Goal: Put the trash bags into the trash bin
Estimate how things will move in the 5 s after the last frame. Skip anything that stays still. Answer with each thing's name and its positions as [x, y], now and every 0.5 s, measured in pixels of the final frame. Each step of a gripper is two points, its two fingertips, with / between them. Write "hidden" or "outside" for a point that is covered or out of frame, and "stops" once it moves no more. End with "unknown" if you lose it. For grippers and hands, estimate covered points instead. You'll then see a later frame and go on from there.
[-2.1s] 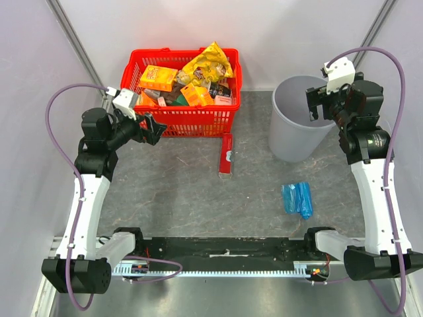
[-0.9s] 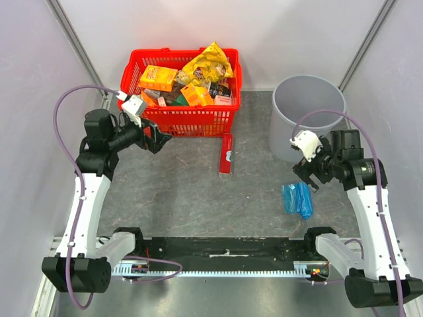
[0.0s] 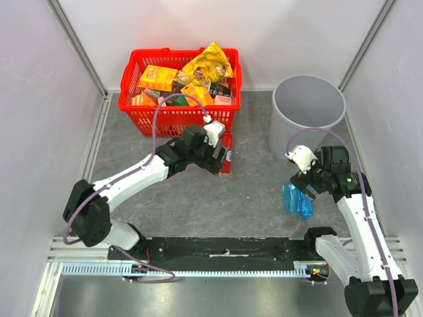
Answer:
long red box: [226, 156] [226, 156] [226, 156] [222, 158] [198, 158] [156, 153] [122, 157] [115, 157] [118, 157] stops
blue trash bag roll: [297, 199] [297, 199] [297, 199] [297, 199] [297, 199] [297, 199] [289, 197] [266, 191] [233, 185] [219, 181] [218, 182]
robot's left gripper: [205, 153]/[223, 164] [214, 156]/[232, 164] [218, 160]/[234, 166] [218, 164]/[225, 168] [186, 156]/[192, 163] [148, 156]/[155, 162] [110, 166]/[119, 169] [110, 160]/[118, 162] [108, 153]/[125, 157] [102, 144]/[122, 149] [106, 140]/[126, 146]
robot's right gripper: [305, 190]/[320, 172] [306, 189]/[322, 172] [305, 191]/[321, 173] [305, 192]/[320, 174] [300, 205]/[310, 187] [299, 209]/[305, 196] [292, 198]/[294, 194] [269, 188]/[270, 184] [232, 187]/[233, 181] [217, 181]/[222, 164] [206, 191]/[208, 173]

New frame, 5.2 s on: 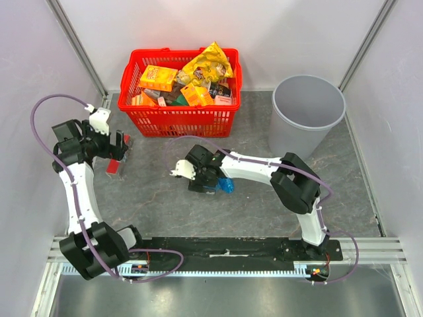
blue trash bag roll: [217, 182] [218, 182] [219, 181] [219, 180] [219, 180] [216, 176] [220, 168] [224, 160] [219, 158] [217, 158] [215, 160]
robot's left gripper: [106, 140]/[127, 147] [114, 143]/[133, 151] [123, 142]/[142, 152] [126, 144]/[144, 153] [127, 145]/[145, 154] [128, 145]/[146, 155] [150, 144]/[166, 158] [170, 136]/[183, 150] [171, 128]/[183, 144] [173, 127]/[185, 141] [177, 122]/[188, 133]
robot's right gripper: [209, 191]/[211, 175] [210, 188]/[210, 187] [206, 185]/[206, 178] [213, 183]/[214, 171] [214, 184]/[216, 174] [213, 179]/[213, 179] [204, 157]/[204, 157] [216, 151]/[216, 151] [204, 136]/[204, 136] [196, 136]/[196, 136] [192, 141]/[192, 141]

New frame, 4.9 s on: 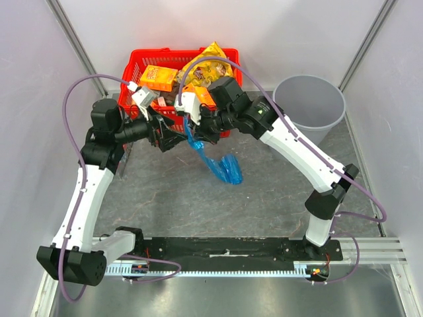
blue trash bag roll: [215, 159] [215, 161] [214, 161] [209, 157] [203, 148] [198, 142] [192, 149] [184, 163] [180, 172] [178, 174] [177, 176]
robot's left gripper: [175, 122]/[187, 135] [178, 121]/[190, 130] [188, 126]/[188, 126] [185, 128]/[185, 128] [180, 109]/[180, 109] [176, 99]/[176, 99] [167, 109]/[167, 109] [145, 139]/[145, 139] [140, 148]/[140, 148] [155, 149]/[164, 159] [176, 152]/[186, 165]
robot's right gripper: [193, 139]/[193, 139] [191, 142]/[191, 142] [191, 143]/[191, 143] [206, 150]/[210, 140] [229, 149]/[235, 137] [231, 152]/[238, 140] [230, 167]/[235, 154] [227, 171]/[232, 158] [215, 176]/[221, 160] [214, 173]/[219, 157] [223, 168]/[230, 154]

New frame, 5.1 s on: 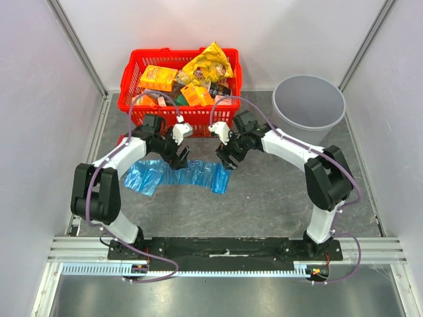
blue trash bag roll: [176, 176] [177, 176] [178, 176] [177, 176] [176, 176] [181, 177] [185, 179] [188, 181] stops
robot's left gripper: [177, 153]/[187, 166] [191, 154]/[198, 170] [194, 158]/[198, 171] [196, 167]/[196, 167] [195, 165]/[195, 165] [197, 168]/[197, 168] [195, 172]/[195, 172] [188, 179]/[188, 179] [186, 179]/[186, 179] stops
robot's right gripper: [224, 169]/[231, 155] [231, 173]/[238, 160] [232, 174]/[239, 161] [231, 174]/[238, 161] [222, 174]/[228, 162] [210, 167]/[216, 155] [202, 174]/[209, 163] [201, 179]/[208, 165] [197, 179]/[204, 165] [196, 175]/[196, 175] [209, 166]/[209, 166]

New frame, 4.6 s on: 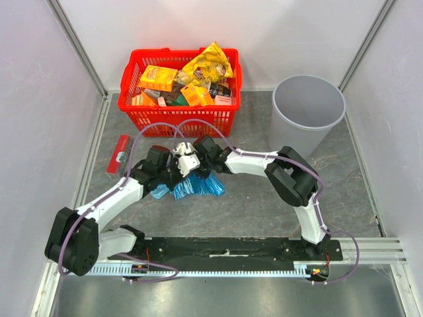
robot's left gripper: [185, 179]/[185, 179] [184, 177]/[184, 177] [184, 175]/[184, 175] [185, 177]/[185, 177] [191, 171]/[191, 171] [193, 170]/[193, 170] [192, 174]/[192, 174] [189, 175]/[189, 175] [182, 160]/[191, 176] [189, 161]/[198, 178] [201, 176]/[201, 176]
robot's right gripper: [197, 174]/[197, 174] [212, 165]/[212, 165] [215, 165]/[215, 165] [211, 180]/[216, 168] [207, 189]/[208, 174] [203, 189]/[204, 180] [203, 186]/[203, 186] [209, 179]/[209, 179] [214, 179]/[214, 179] [219, 184]/[219, 184] [220, 183]/[220, 183]

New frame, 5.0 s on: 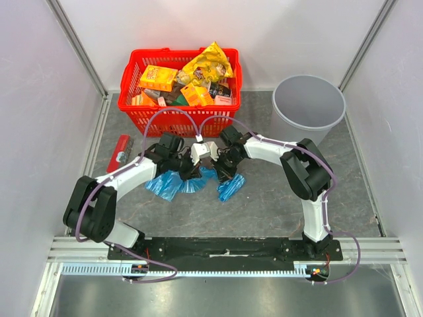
blue trash bag roll: [193, 183] [195, 182] [196, 182] [197, 180] [198, 178] [198, 176] [199, 175] [204, 176] [209, 179] [208, 182] [210, 184]
robot's left gripper: [201, 176]/[201, 176] [200, 174]/[200, 174] [198, 173]/[198, 173] [199, 169]/[199, 169] [200, 164]/[200, 164] [198, 156]/[198, 156] [199, 152]/[199, 152] [198, 163]/[198, 163] [195, 156]/[205, 169] [196, 149]/[207, 165] [210, 167]/[216, 187]
robot's right gripper: [220, 183]/[220, 183] [217, 177]/[217, 177] [218, 174]/[218, 174] [221, 172]/[221, 172] [222, 171]/[222, 171] [223, 169]/[223, 169] [225, 170]/[227, 167] [240, 167]/[240, 167] [244, 177]/[253, 165] [240, 192]/[248, 179] [244, 179]/[254, 169]

